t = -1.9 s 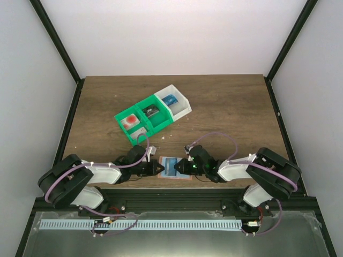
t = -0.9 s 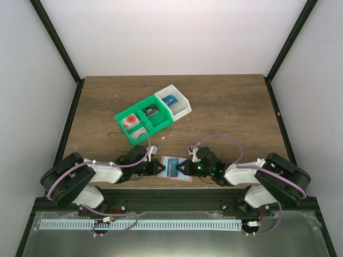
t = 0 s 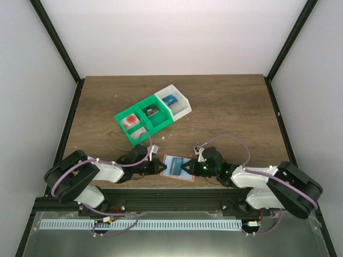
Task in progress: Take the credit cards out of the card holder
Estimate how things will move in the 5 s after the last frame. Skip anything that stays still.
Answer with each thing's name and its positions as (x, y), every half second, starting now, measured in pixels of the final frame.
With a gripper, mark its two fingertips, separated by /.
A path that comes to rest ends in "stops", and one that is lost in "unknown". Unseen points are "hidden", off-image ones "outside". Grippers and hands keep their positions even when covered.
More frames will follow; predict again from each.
blue credit card: (177, 167) (175, 166) (174, 166) (174, 166) (176, 166) (180, 167) (186, 164) (188, 150) (182, 146) (177, 149) (173, 147)
robot's left gripper: (166, 167)/(166, 167) (166, 167)/(166, 167) (166, 167)/(166, 167) (167, 167)/(167, 167) (167, 167)/(167, 167) (167, 167)/(167, 167) (166, 166)/(170, 165) (171, 147)/(179, 147) (168, 146)/(173, 141) (170, 150)/(173, 145) (170, 151)/(170, 151)
robot's right gripper: (182, 166)/(183, 167) (179, 165)/(181, 166) (178, 167)/(180, 168) (179, 167)/(179, 167) (181, 167)/(181, 167) (185, 168)/(185, 168) (190, 166)/(190, 166) (193, 152)/(193, 152) (186, 149)/(186, 149) (178, 154)/(178, 154) (179, 154)/(181, 150)

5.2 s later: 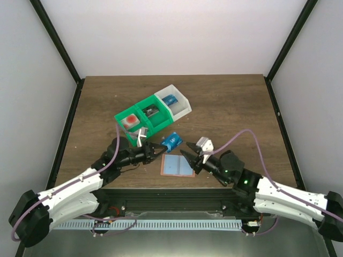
blue credit card: (171, 142) (168, 131) (158, 112) (164, 104) (168, 101) stops
robot's left gripper: (167, 148)/(167, 148) (164, 138)/(164, 138) (154, 118)/(154, 118) (161, 106)/(161, 106) (166, 104)/(166, 104) (166, 100)/(166, 100) (165, 96)/(165, 96) (163, 97)/(164, 96) (162, 95)/(164, 93) (161, 94)/(164, 90) (156, 89)/(162, 84)
robot's right gripper: (181, 150)/(186, 144) (179, 158)/(191, 152) (186, 159)/(197, 154) (194, 158)/(204, 153) (193, 158)/(205, 154) (192, 154)/(205, 149) (190, 152)/(204, 147) stops

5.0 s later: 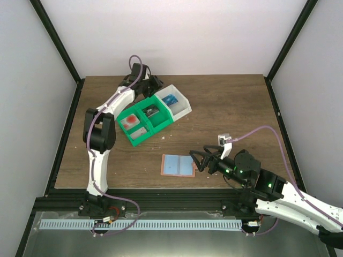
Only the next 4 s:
robot's left gripper: (156, 88)/(162, 83) (149, 101)/(157, 97) (150, 140)/(156, 139) (153, 161)/(156, 159) (156, 167)/(159, 165) (159, 164)/(162, 162) (164, 168)/(168, 166) (152, 144)/(164, 142) (126, 132)/(140, 132)
robot's right gripper: (190, 152)/(204, 146) (190, 153)/(203, 151) (180, 164)/(188, 163) (175, 168)/(182, 168) (173, 168)/(174, 168) (171, 169)/(173, 168) (171, 167)/(173, 166) (174, 160)/(183, 158) (187, 146)/(202, 143)

